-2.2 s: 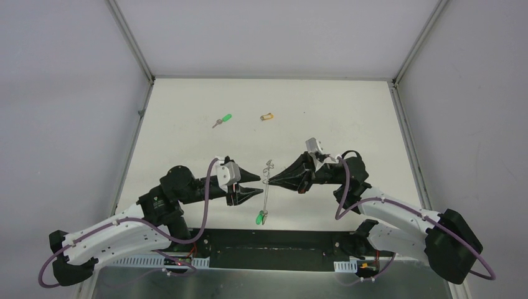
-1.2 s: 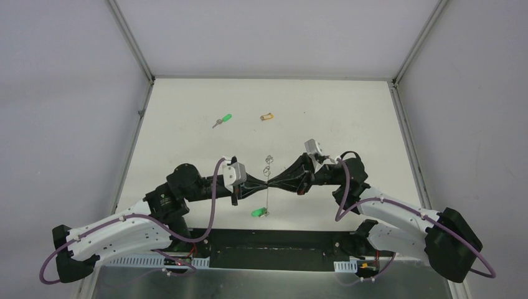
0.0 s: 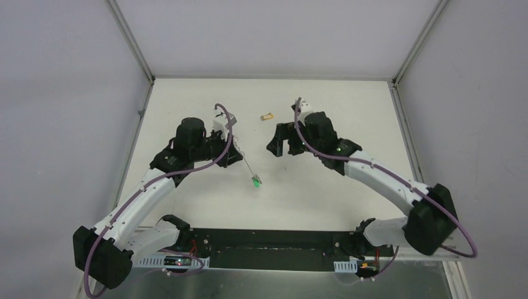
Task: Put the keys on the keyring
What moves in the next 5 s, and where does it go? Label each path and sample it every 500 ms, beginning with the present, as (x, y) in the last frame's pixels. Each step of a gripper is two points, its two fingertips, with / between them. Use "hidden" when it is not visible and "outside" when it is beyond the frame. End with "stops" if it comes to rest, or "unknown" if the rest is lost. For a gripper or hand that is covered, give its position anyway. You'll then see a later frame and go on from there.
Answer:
large metal keyring: (245, 160) (241, 163) (239, 165) (239, 165) (240, 165) (241, 166) (243, 168) (249, 172) (265, 179) stops
key with green tag: (257, 181) (251, 185) (249, 188) (250, 189) (249, 188) (250, 189) (250, 192) (254, 199) (269, 205) (270, 201) (265, 203)
key with yellow tag: (266, 117) (266, 117) (266, 117) hidden (252, 109) (257, 118) (266, 134) (277, 152) (292, 164) (291, 171) (280, 179)
robot's left gripper: (244, 154)/(244, 154) (240, 153)/(240, 153) (238, 156)/(238, 156) (238, 156)/(238, 156) (238, 156)/(238, 156) (238, 156)/(238, 156) (238, 156)/(238, 156) (248, 164)/(248, 164) (266, 173)/(266, 173) (268, 170)/(268, 170) (266, 167)/(266, 167)
robot's right gripper: (268, 146)/(288, 142) (260, 125)/(278, 126) (262, 118)/(272, 117) (261, 115)/(262, 115) (256, 114)/(262, 114) (259, 110)/(261, 110) (260, 117)/(260, 117) (274, 143)/(274, 143) (294, 153)/(294, 153) (292, 164)/(292, 164) (280, 173)/(280, 173)

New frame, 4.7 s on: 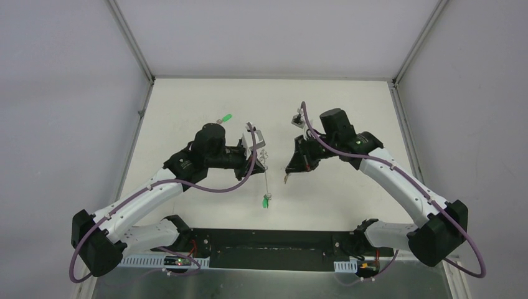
key with yellow tag: (286, 177) (275, 182) (270, 179) (268, 176) (268, 176) (269, 176) (269, 175) (272, 173) (273, 175) stops
robot's right gripper: (286, 171)/(286, 171) (273, 175)/(274, 175) (270, 171)/(270, 171) (267, 169)/(267, 169) (267, 168)/(267, 168) (269, 167)/(269, 167) (271, 167)/(274, 164) (276, 161)/(287, 147) (274, 173)/(280, 148) (273, 178)/(272, 163) (271, 177)/(271, 166)

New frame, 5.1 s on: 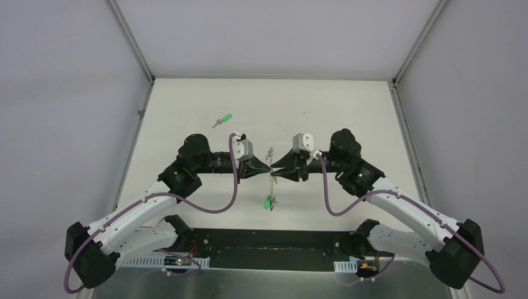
large metal keyring: (271, 174) (271, 175) (274, 178) (278, 182) (280, 184) (280, 185) (280, 185) (279, 184) (277, 181) (276, 176) (276, 175)
key with green tag: (269, 202) (266, 202) (273, 207) (274, 208) (274, 210) (280, 214) (274, 212) (269, 211) (270, 208) (273, 205) (276, 204)
key with yellow tag: (274, 178) (275, 178) (279, 182) (283, 186) (285, 187) (285, 188) (285, 188) (284, 188) (280, 184) (278, 178) (278, 176)
robot's left gripper: (271, 167)/(271, 167) (271, 167)/(271, 167) (268, 162)/(269, 174) (271, 166)/(271, 174) (282, 169)/(282, 176) (282, 170)/(282, 177) (280, 175)/(280, 175) (280, 177)/(280, 177) (278, 174)/(278, 174) (275, 168)/(275, 168) (276, 165)/(276, 165)
robot's right gripper: (270, 173)/(270, 167) (270, 169)/(270, 168) (272, 172)/(272, 171) (280, 174)/(280, 174) (281, 178)/(281, 178) (281, 179)/(281, 179) (281, 179)/(281, 179) (280, 179)/(280, 179) (280, 181)/(281, 169) (280, 174)/(281, 166) (277, 171)/(278, 163)

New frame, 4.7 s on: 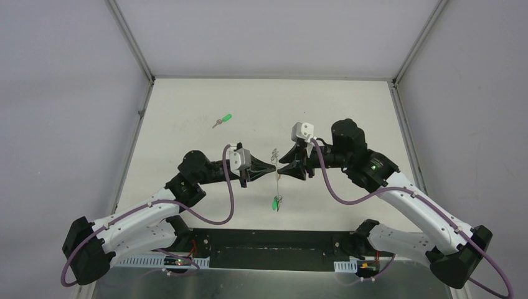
large metal keyring: (276, 175) (275, 175) (276, 176) (278, 179) (280, 183) (280, 186) (280, 185) (278, 181) (277, 177) (278, 173) (278, 171)
key with yellow tag: (278, 176) (279, 177) (279, 178) (282, 182) (283, 186) (283, 187) (284, 186) (282, 182) (281, 176) stops
robot's left gripper: (276, 166)/(276, 166) (276, 165)/(276, 165) (276, 165)/(276, 165) (272, 160)/(274, 172) (278, 168)/(278, 176) (281, 176)/(281, 177) (283, 177)/(283, 177) (280, 174)/(280, 174) (278, 167)/(278, 167) stops
robot's right gripper: (278, 171)/(279, 162) (278, 169)/(278, 166) (278, 169)/(278, 169) (280, 176)/(280, 175) (282, 179)/(282, 179) (282, 180)/(282, 180) (282, 180)/(282, 180) (279, 178)/(283, 163) (283, 160)/(286, 152) (283, 162)/(285, 160) (283, 165)/(285, 164)

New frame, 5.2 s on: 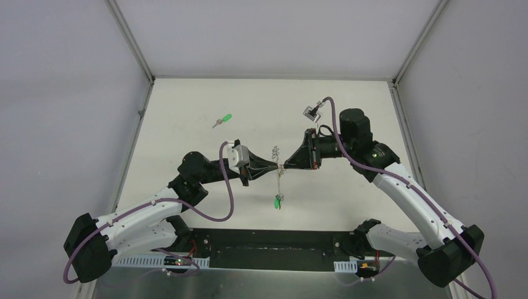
key with yellow tag: (281, 171) (283, 173) (284, 173) (283, 174) (281, 178) (281, 177) (282, 180) (282, 181) (283, 181) (283, 184) (288, 183)
robot's right gripper: (284, 165)/(284, 165) (286, 165)/(286, 165) (285, 165)/(285, 165) (282, 167)/(282, 167) (285, 174)/(286, 164) (283, 176)/(282, 167) (281, 174)/(279, 166) (280, 176)/(279, 170) (280, 175)/(279, 172) (280, 175)/(280, 175) (285, 174)/(285, 174)

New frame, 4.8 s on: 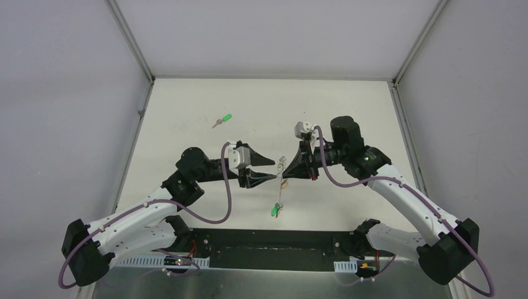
large metal keyring: (280, 181) (287, 179) (287, 185) (286, 186) (284, 182) (285, 173) (284, 171) (284, 170) (284, 171) (283, 174) (285, 178)
key with green tag: (276, 210) (281, 207) (282, 213) (281, 214) (276, 210) (282, 203) (286, 201) (281, 200) (276, 201) (273, 202) (276, 206)
key with yellow tag: (285, 184) (291, 183) (291, 188) (290, 188) (288, 188) (287, 178) (288, 171) (287, 173) (286, 175) (285, 177) (287, 181)
robot's left gripper: (275, 162)/(277, 171) (276, 163)/(277, 173) (284, 170)/(284, 177) (289, 178)/(289, 178) (288, 175)/(288, 175) (286, 165)/(286, 165) (286, 162)/(286, 162) (285, 162)/(285, 162) (284, 162)/(284, 162) (282, 160)/(282, 169) (279, 168)/(279, 178)
robot's right gripper: (282, 175)/(282, 175) (290, 176)/(290, 176) (289, 181)/(289, 181) (288, 181)/(288, 181) (283, 181)/(286, 170) (283, 172)/(286, 161) (287, 171)/(292, 155) (287, 165)/(289, 158) (285, 165)/(285, 165) (284, 169)/(284, 169) (289, 173)/(289, 172)

